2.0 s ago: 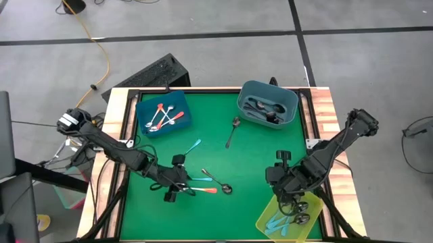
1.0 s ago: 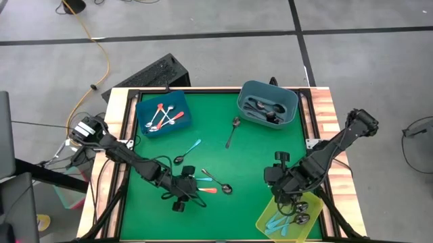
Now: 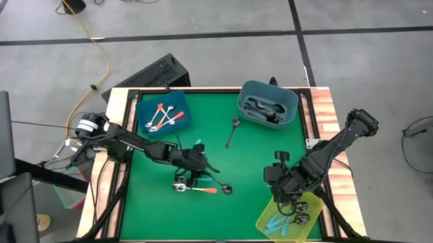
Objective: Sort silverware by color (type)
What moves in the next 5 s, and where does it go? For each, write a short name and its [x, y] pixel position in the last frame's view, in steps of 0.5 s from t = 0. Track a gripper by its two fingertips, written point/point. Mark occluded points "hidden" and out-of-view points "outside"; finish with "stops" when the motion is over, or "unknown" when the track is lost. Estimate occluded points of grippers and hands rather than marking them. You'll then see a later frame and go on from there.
robot's left gripper: [210, 167]/[209, 173] [216, 169]/[214, 175] [226, 179]/[223, 184] [225, 179]/[222, 184] [222, 169]/[220, 175] [223, 151]/[223, 156] [206, 150]/[207, 156] [189, 146]/[192, 150] [187, 148]/[190, 152] [187, 154]/[188, 155] [190, 155]/[190, 155]

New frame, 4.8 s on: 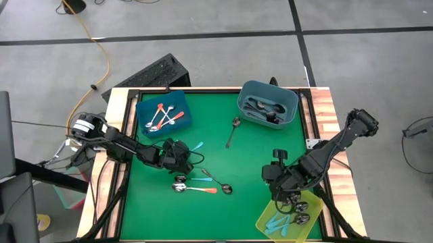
blue-handled spoon: [189, 153] [191, 157] [195, 146] [199, 136] [198, 133] [196, 133] [196, 133] [196, 133] [205, 132] [227, 130] [249, 128]
robot's left gripper: [188, 155]/[188, 155] [191, 156]/[191, 156] [195, 150]/[195, 150] [198, 137]/[198, 137] [198, 136]/[198, 136] [196, 137]/[196, 137] [196, 137]/[196, 137] [196, 138]/[196, 138] [196, 137]/[196, 137] [200, 137]/[200, 139] [201, 139]/[202, 144]
robot's right gripper: [267, 180]/[267, 172] [267, 180]/[267, 172] [262, 178]/[263, 170] [247, 170]/[248, 163] [222, 148]/[223, 140] [205, 142]/[204, 134] [195, 143]/[195, 136] [195, 134]/[195, 126] [195, 131]/[195, 129] [199, 130]/[199, 129] [242, 127]/[242, 126]

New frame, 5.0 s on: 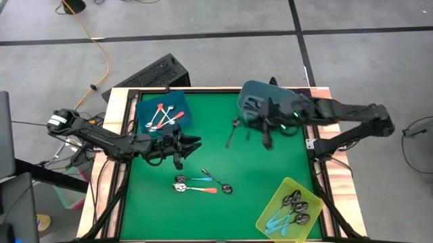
blue-handled spoon: [249, 128] hidden hidden hidden hidden hidden [282, 213] stops
robot's left gripper: [201, 139]/[202, 144] [202, 140]/[202, 145] [201, 139]/[203, 144] [201, 139]/[202, 144] [201, 140]/[202, 144] [201, 140]/[202, 144] [202, 146]/[203, 150] [194, 171]/[193, 176] [189, 178]/[188, 184] [192, 182]/[191, 188] [194, 187]/[193, 192]
robot's right gripper: [242, 127]/[242, 126] [274, 193]/[274, 192] [288, 218]/[287, 217] [288, 220]/[287, 219] [286, 220]/[285, 218] [284, 221]/[283, 218] [285, 223]/[282, 216] [284, 222]/[280, 214] [280, 221]/[278, 213] [279, 221]/[277, 213] [281, 205]/[280, 197]

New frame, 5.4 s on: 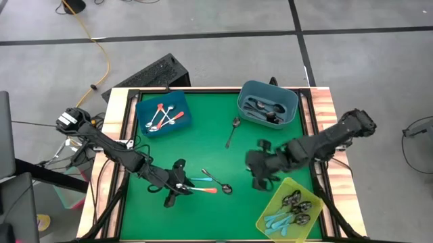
dark metal spoon: [217, 182] [217, 182] [217, 182] [218, 181] [220, 181] [220, 181] [220, 176] [227, 149] [250, 123] [267, 102] [265, 104]
robot's left gripper: [194, 187]/[193, 193] [192, 190]/[191, 195] [185, 198]/[183, 203] [183, 200]/[180, 205] [186, 197]/[183, 203] [186, 197]/[183, 202] [186, 197]/[183, 203] [190, 194]/[188, 200] [194, 188]/[193, 193] [195, 183]/[195, 188] [195, 182]/[195, 188]
robot's right gripper: [248, 172]/[250, 164] [221, 175]/[222, 168] [215, 182]/[217, 175] [214, 184]/[217, 178] [219, 184]/[222, 179] [221, 182]/[221, 181] [220, 180]/[220, 180] [225, 150]/[225, 150] [252, 115]/[252, 115] [275, 104]/[275, 104] [266, 106]/[266, 106]

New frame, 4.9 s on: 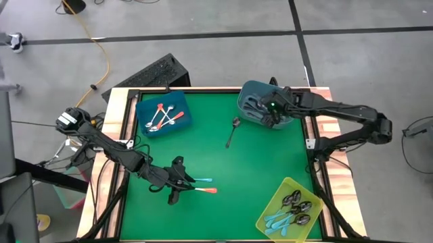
dark metal spoon: [265, 104] [262, 103] [264, 106] [267, 107] [265, 108] [263, 110] [261, 112] stops
robot's left gripper: [195, 182]/[195, 188] [194, 183]/[194, 188] [195, 182]/[194, 187] [195, 182]/[194, 187] [194, 182]/[194, 188] [194, 183]/[193, 189] [194, 182]/[194, 188] [195, 181]/[195, 186] [196, 178]/[196, 184] [199, 174]/[199, 179] [195, 172]/[195, 177]
robot's right gripper: [269, 106]/[269, 106] [264, 103]/[264, 103] [266, 107]/[266, 107] [268, 106]/[268, 106] [269, 108]/[269, 108] [268, 111]/[270, 110] [265, 109]/[271, 105] [263, 85]/[268, 80] [292, 85]/[297, 79] [304, 107]/[305, 102] [289, 118]/[290, 114]

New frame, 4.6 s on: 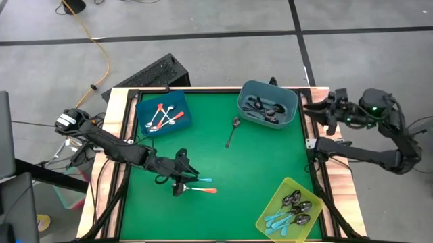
robot's left gripper: [199, 174]/[199, 179] [194, 171]/[194, 176] [194, 172]/[194, 177] [196, 174]/[196, 179] [194, 182]/[193, 187] [194, 184]/[193, 189] [195, 182]/[194, 189] [198, 186]/[196, 195] [196, 187]/[195, 196] [195, 188]/[194, 195] [194, 190]/[194, 190]
robot's right gripper: [302, 111]/[302, 106] [289, 118]/[290, 114] stops

